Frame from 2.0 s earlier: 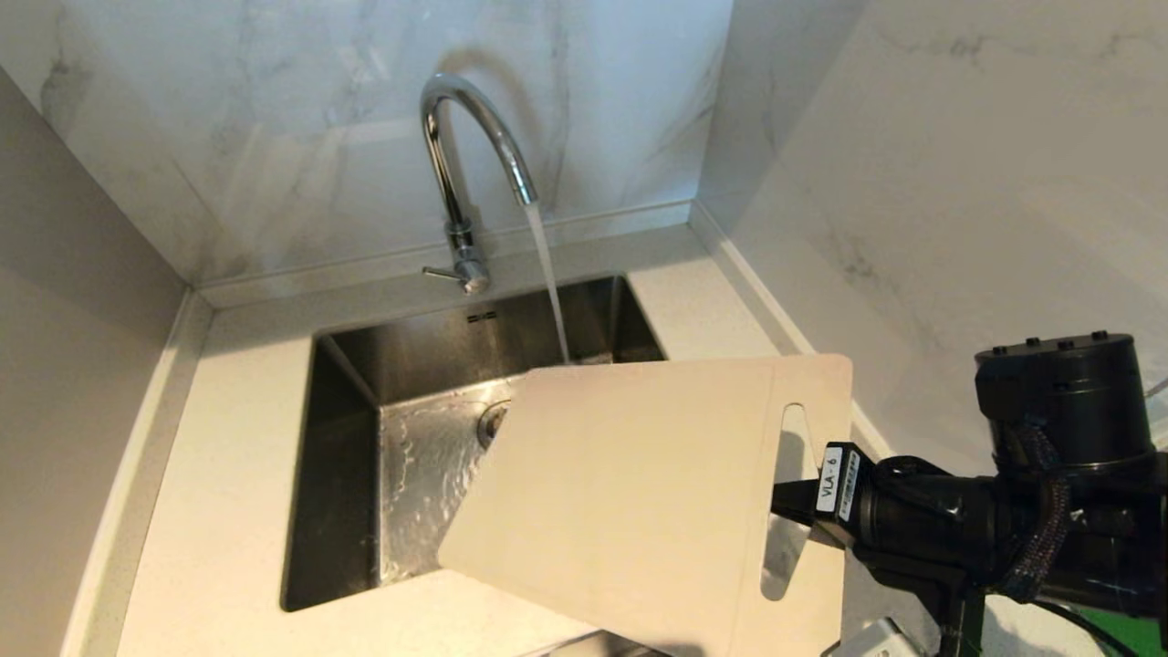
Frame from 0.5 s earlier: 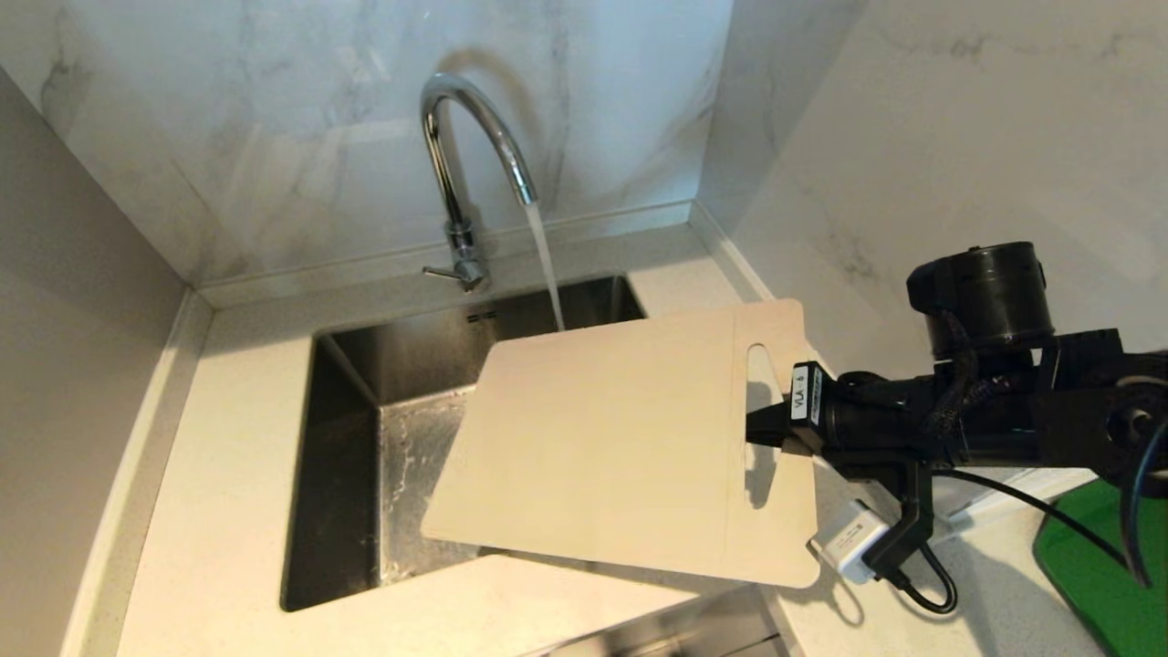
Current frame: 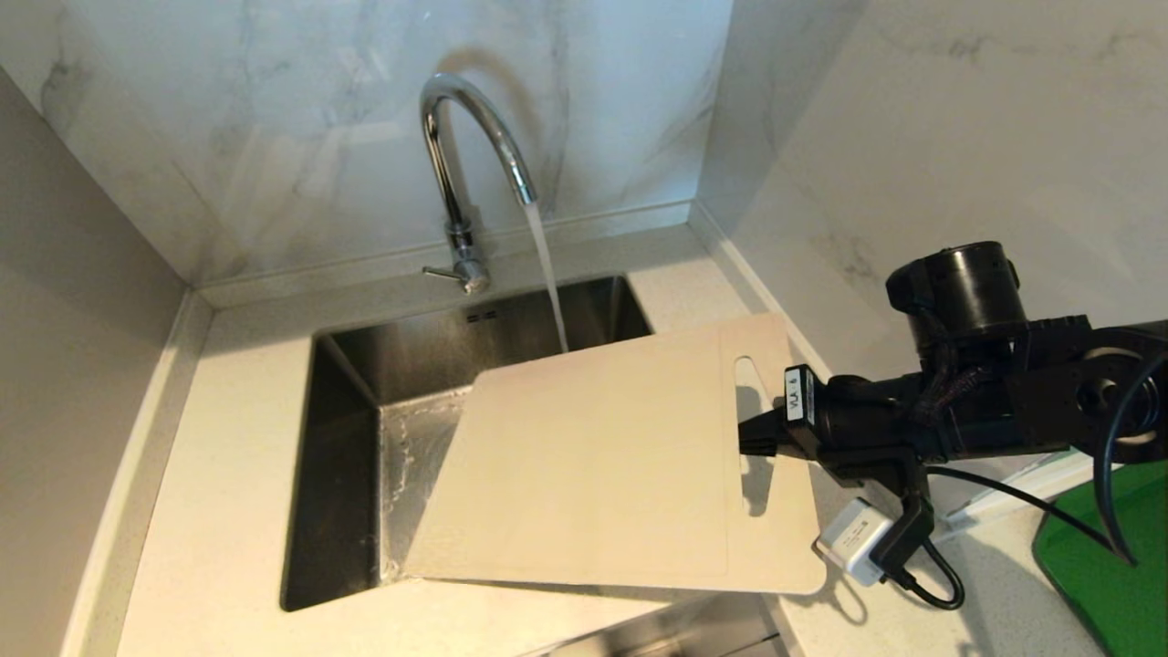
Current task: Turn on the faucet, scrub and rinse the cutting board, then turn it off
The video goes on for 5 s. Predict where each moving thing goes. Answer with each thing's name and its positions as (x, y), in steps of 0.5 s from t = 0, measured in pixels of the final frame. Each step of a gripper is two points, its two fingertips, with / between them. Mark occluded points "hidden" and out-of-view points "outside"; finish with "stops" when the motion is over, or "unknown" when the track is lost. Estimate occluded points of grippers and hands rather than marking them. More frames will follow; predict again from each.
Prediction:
beige cutting board: (615, 462) (579, 489) (597, 488) (618, 484) (630, 495) (633, 538) (648, 545) (656, 474) (656, 414) (644, 379) (635, 361)
robot's right gripper: (730, 446)/(725, 441) (708, 466)/(703, 460) (718, 499)/(712, 493) (749, 489)/(743, 484) (747, 456)/(741, 450) (751, 506)/(745, 502) (772, 515)/(764, 510) (785, 456)/(777, 452) (766, 386)/(758, 382) (751, 359)/(744, 355) (736, 334)/(729, 331)

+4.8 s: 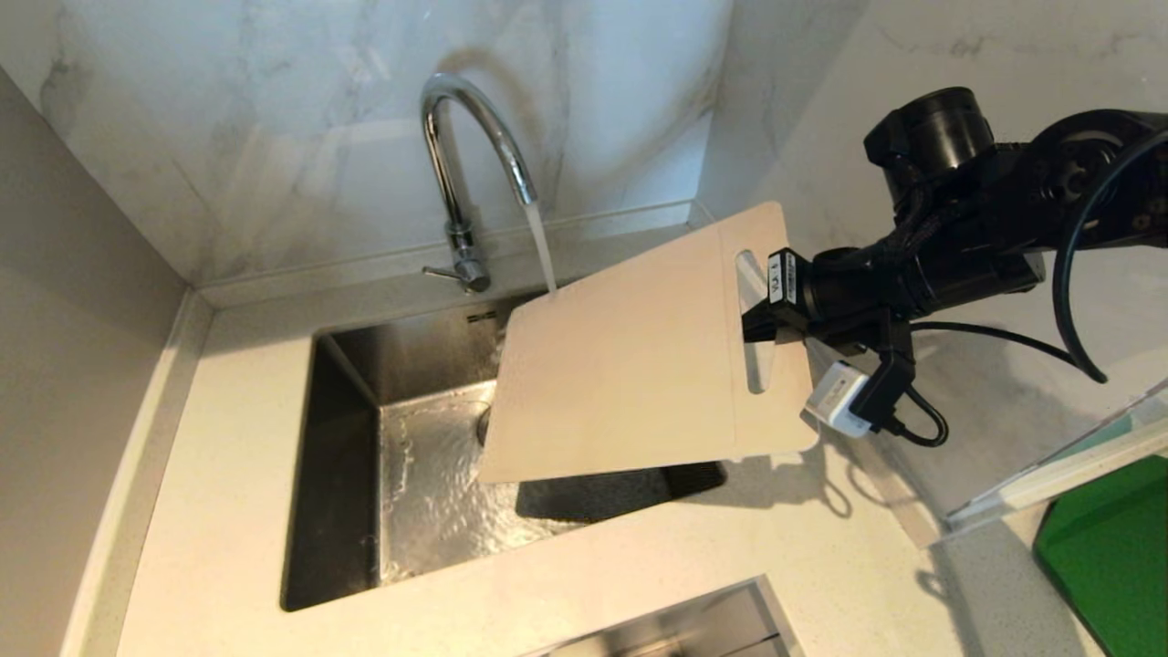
beige cutting board: (637, 363) (631, 360) (615, 360) (586, 361) (557, 356) (544, 348) (523, 349) (521, 353) (515, 350) (508, 353) (504, 357)
robot's right gripper: (742, 339)/(735, 335) (730, 332)/(723, 328) (711, 334)/(704, 330) (680, 342)/(673, 339) (654, 333)/(648, 330) (643, 330)/(637, 326) (623, 330)/(617, 326) (616, 334)/(611, 330) (610, 324)/(605, 321) (606, 331)/(601, 327) (598, 336)/(593, 332)

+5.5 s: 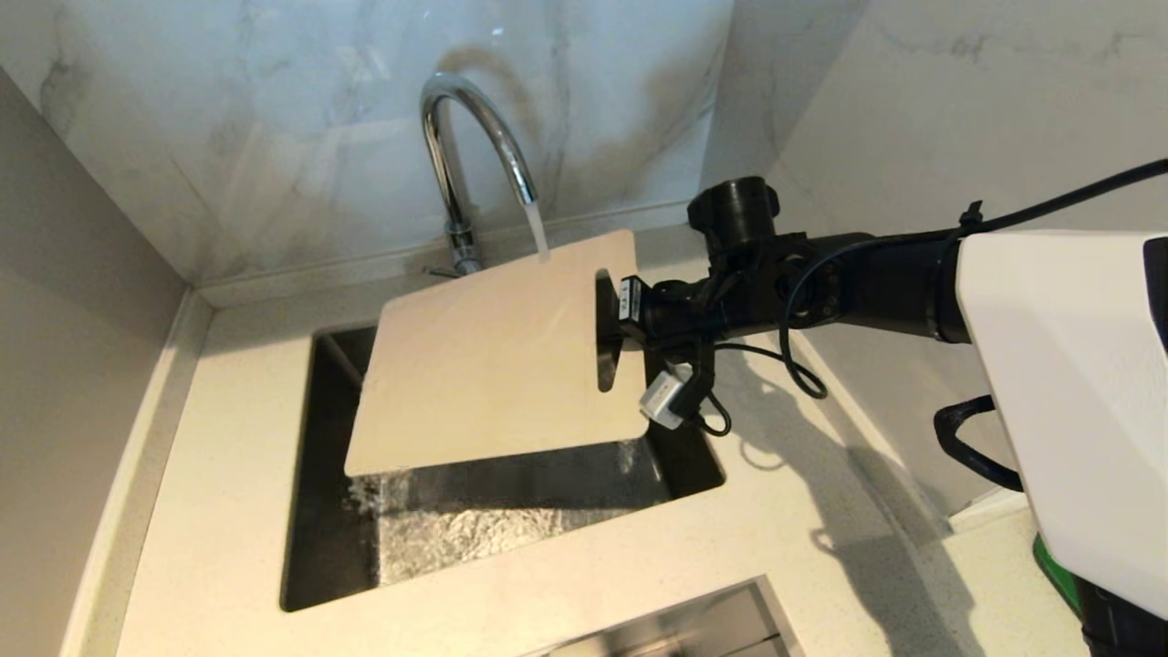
beige cutting board: (500, 361) (494, 375) (483, 391) (487, 382) (493, 374) (493, 372) (481, 383) (472, 423) (474, 460) stops
robot's right gripper: (596, 339)/(591, 336) (593, 343)/(588, 340) (583, 382)/(578, 378) (587, 378)/(581, 374) (589, 348)/(584, 344) (593, 346)/(588, 343) (567, 360)/(562, 356) (572, 404)/(567, 400) (587, 425)/(581, 422) (594, 439)/(588, 436) (593, 437)/(587, 433)

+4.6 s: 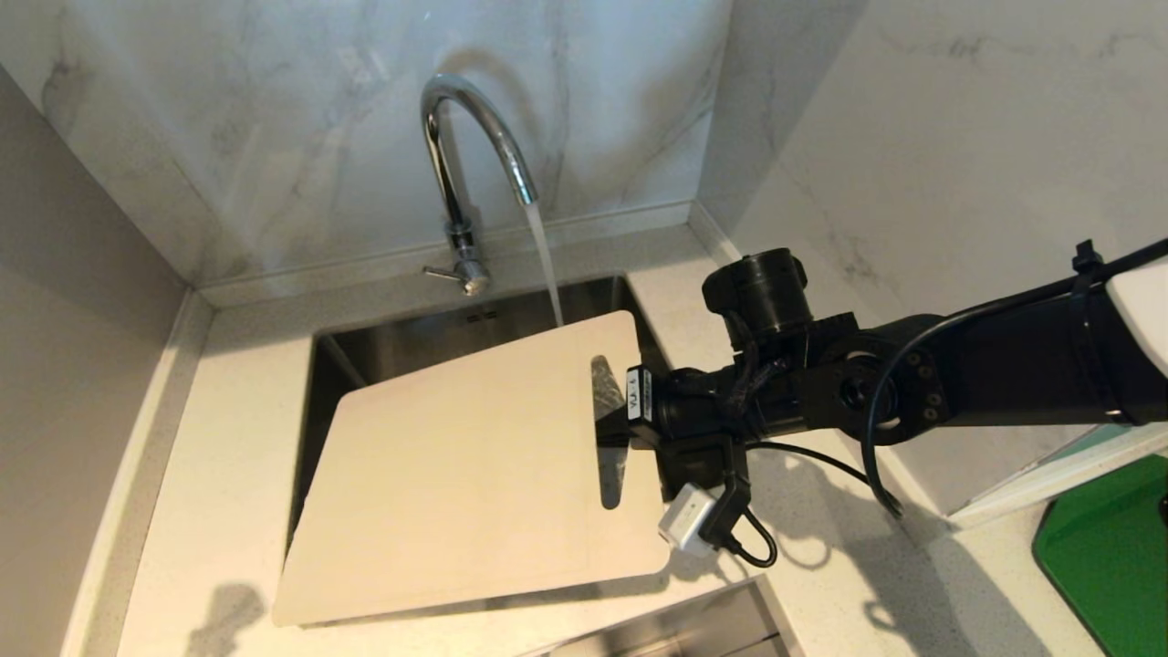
yellow and green sponge: hidden hidden (1, 369) (5, 320) (14, 325) (25, 304) (110, 305) (187, 335) (304, 374) (369, 377) (426, 375)
robot's left gripper: outside outside outside outside outside outside/(2, 331) (104, 331)/(107, 331) (180, 361)/(183, 360) (298, 399)/(300, 399) (372, 386)/(374, 385) (446, 384)/(448, 384)

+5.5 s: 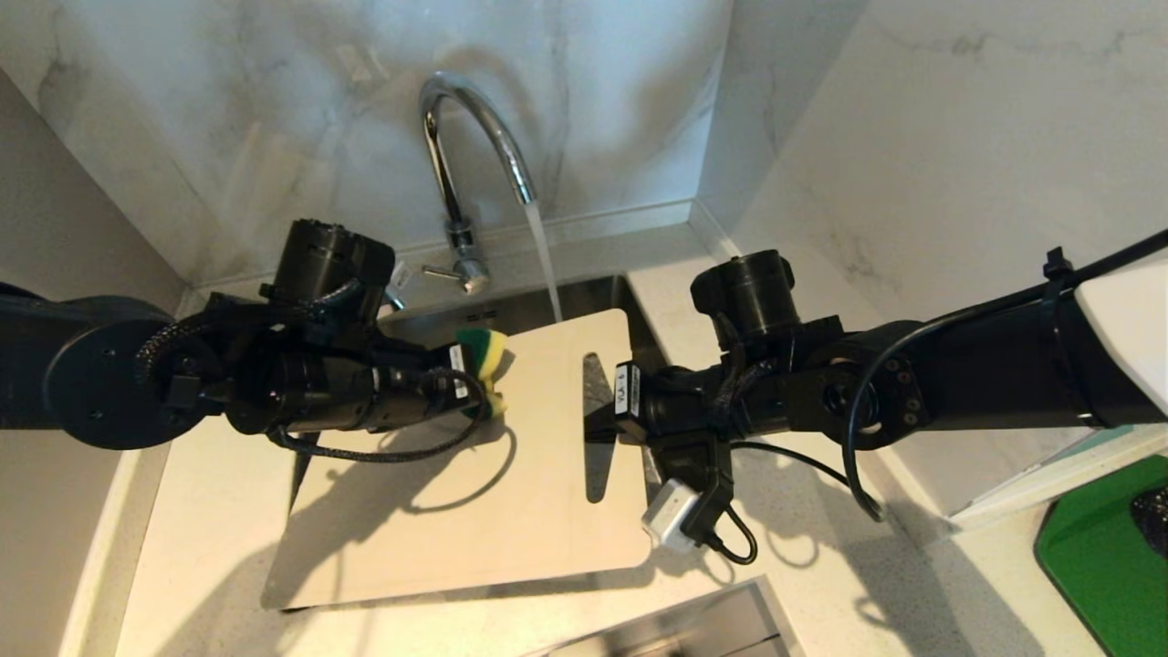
beige cutting board: (465, 462) (472, 464) (473, 464) (465, 466) (452, 470) (439, 474) (434, 491) (433, 500) (434, 497) (432, 485) (430, 478)
yellow and green sponge: (480, 372) (450, 374) (392, 391) (365, 394) (369, 381) (372, 368) (437, 337) (424, 340) (374, 365) (304, 391) (280, 414)
robot's left gripper: (475, 393)/(477, 393) (456, 397)/(458, 396) (391, 408)/(392, 407) (330, 428)/(331, 427) (297, 419)/(298, 418) (362, 393)/(363, 392) (440, 343)/(442, 343) (437, 377)/(439, 377) (370, 386)/(372, 386) (289, 426)/(291, 425) (263, 419)/(264, 418)
robot's right gripper: (581, 434)/(575, 430) (580, 433)/(575, 430) (580, 431)/(575, 427) (581, 427)/(575, 424) (582, 428)/(576, 424) (568, 444)/(562, 440) (561, 460)/(555, 456) (561, 464)/(555, 460) (560, 457)/(554, 453) (555, 442)/(549, 438) (555, 441)/(549, 437)

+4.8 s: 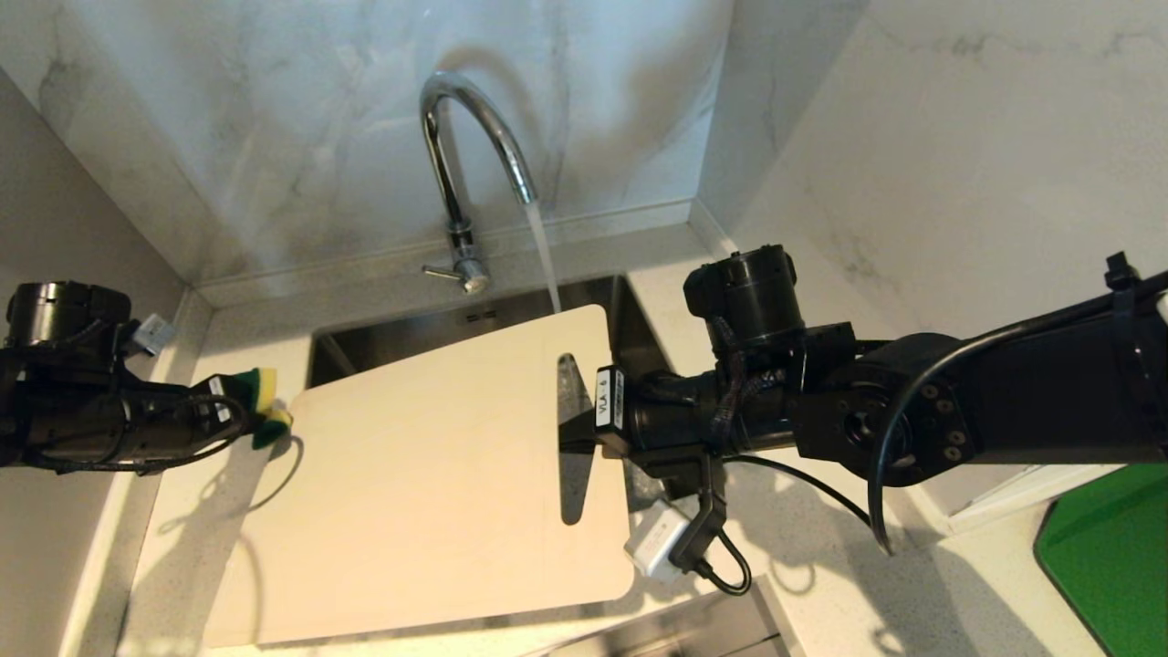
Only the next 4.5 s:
beige cutting board: (431, 478) (428, 477) (426, 476) (427, 473) (443, 473) (446, 470) (425, 453) (425, 443) (435, 446) (440, 450)
yellow and green sponge: (263, 407) (306, 424) (348, 441) (386, 486) (356, 510) (301, 511) (237, 503) (215, 447) (201, 384) (238, 377)
robot's left gripper: (262, 429)/(263, 428) (296, 391)/(297, 390) (342, 465)/(344, 464) (372, 513)/(374, 512) (350, 536)/(352, 536) (287, 534)/(289, 533) (237, 533)/(238, 532) (221, 461)/(222, 461) (197, 402)/(199, 401) (213, 387)/(215, 386)
robot's right gripper: (555, 442)/(549, 438) (554, 440)/(548, 437) (555, 440)/(549, 437) (555, 439)/(550, 435) (556, 437)/(550, 434) (555, 435)/(549, 431) (550, 419)/(545, 415) (555, 431)/(550, 427) (572, 438)/(566, 434) (573, 437)/(567, 432)

